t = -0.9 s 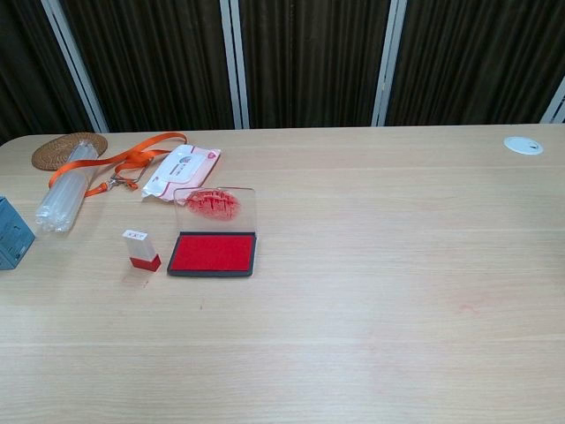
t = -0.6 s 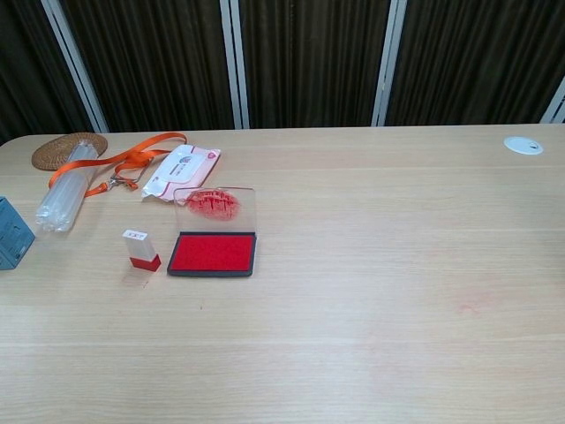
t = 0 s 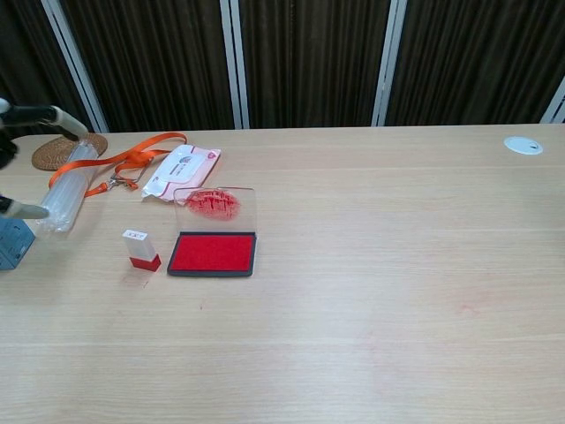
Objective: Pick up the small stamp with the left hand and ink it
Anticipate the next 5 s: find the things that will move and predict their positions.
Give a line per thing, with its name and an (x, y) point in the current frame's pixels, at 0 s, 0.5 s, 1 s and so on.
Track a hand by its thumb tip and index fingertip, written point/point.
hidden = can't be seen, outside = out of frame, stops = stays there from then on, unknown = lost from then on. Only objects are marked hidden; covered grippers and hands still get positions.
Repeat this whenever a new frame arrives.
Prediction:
small stamp with red base: (142, 250) (142, 250) (142, 250) (142, 250) (142, 250) (146, 236) (181, 222) (196, 231) (202, 240) (196, 223) (159, 217)
left robot hand: (49, 213)/(87, 135) (121, 234)/(141, 202) (134, 248)/(146, 226) (138, 249)/(147, 232) (140, 250)/(147, 238) (147, 235)/(150, 223) (182, 219)/(185, 206) (198, 229)/(201, 217) (205, 239)/(207, 227) (200, 222)/(201, 209) (163, 214)/(163, 201)

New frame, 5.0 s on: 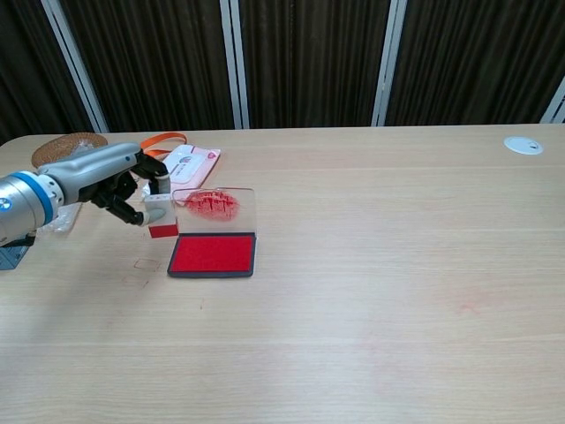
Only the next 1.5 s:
small stamp with red base: (161, 216) (140, 241) (143, 250) (144, 253)
left robot hand: (164, 212)/(164, 200) (142, 238)/(144, 225) (143, 250)/(145, 237) (139, 257)/(151, 224)

